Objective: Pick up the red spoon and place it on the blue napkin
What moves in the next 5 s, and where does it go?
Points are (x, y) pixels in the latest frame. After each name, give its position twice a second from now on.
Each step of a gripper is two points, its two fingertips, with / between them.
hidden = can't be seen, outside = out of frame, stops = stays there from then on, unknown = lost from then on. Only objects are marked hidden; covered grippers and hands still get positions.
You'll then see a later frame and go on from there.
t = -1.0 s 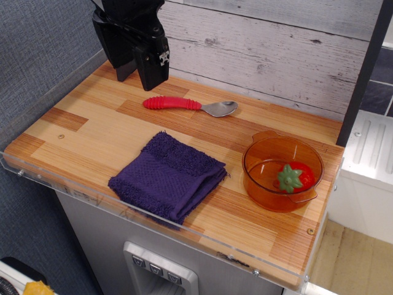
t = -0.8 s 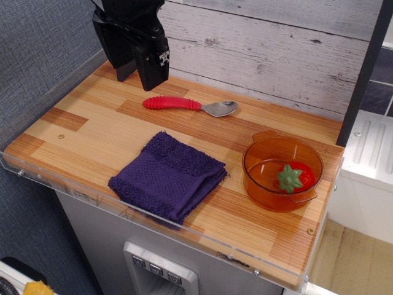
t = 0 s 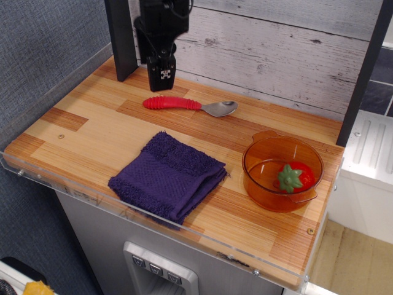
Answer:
red-handled spoon: (190, 105) (190, 105) (190, 105) (190, 105) (190, 101) (177, 96) (163, 91) (147, 102) (143, 135) (152, 161) (156, 173)
black robot gripper: (162, 88)/(150, 62) (165, 91)/(166, 64) (167, 98)/(173, 71) (169, 110)/(176, 83) (173, 109)/(175, 100) (158, 104)/(161, 94) (144, 98)/(147, 88) (127, 110)/(132, 99) (122, 145)/(126, 132) (132, 173)/(136, 160) (136, 186)/(140, 171)

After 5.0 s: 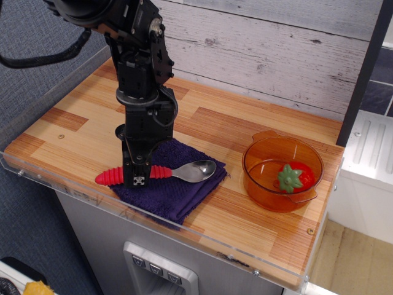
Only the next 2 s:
black robot gripper: (136, 186)/(140, 171) (135, 191)/(142, 159) (136, 167)/(136, 133) (141, 135)/(118, 112) (107, 117)/(70, 103)

